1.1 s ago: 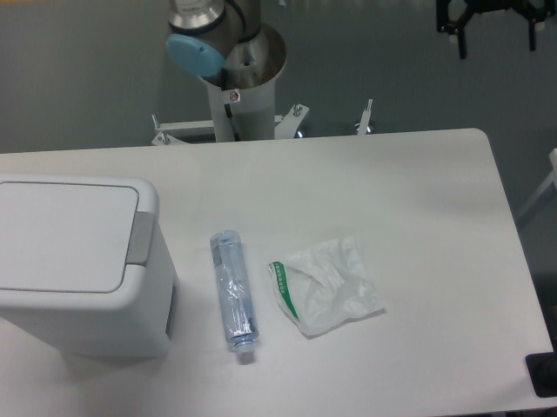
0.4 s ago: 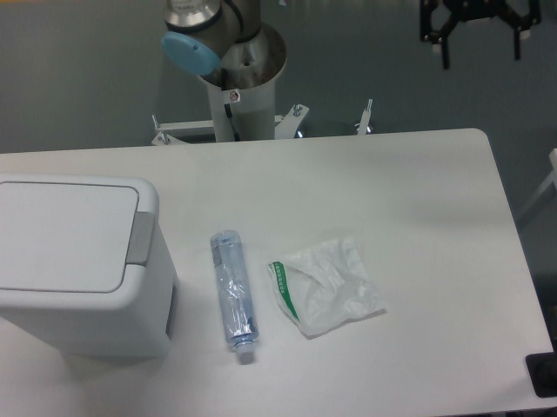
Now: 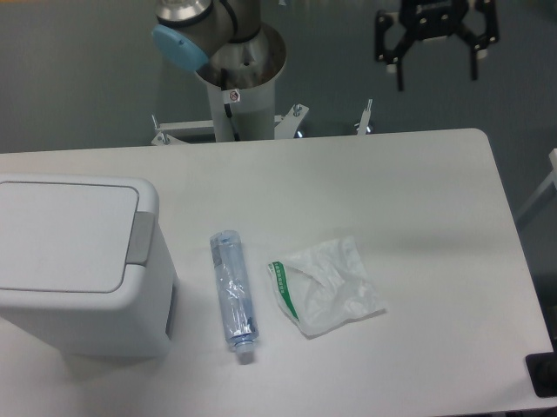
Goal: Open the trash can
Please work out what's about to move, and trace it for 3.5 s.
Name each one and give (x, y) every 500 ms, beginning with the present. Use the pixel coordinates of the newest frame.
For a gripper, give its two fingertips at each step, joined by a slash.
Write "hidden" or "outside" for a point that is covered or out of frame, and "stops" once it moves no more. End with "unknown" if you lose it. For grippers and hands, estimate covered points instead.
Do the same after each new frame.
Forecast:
white trash can lid: (63, 236) (63, 236) (63, 236) (63, 236) (63, 236) (63, 236) (63, 236) (24, 195)
gripper: (479, 74)/(410, 85) (389, 126)/(325, 134) (309, 182)/(245, 179) (243, 227)/(178, 219) (220, 240)/(155, 230) (213, 244)/(149, 235) (211, 246)/(147, 237) (211, 250)/(148, 241)

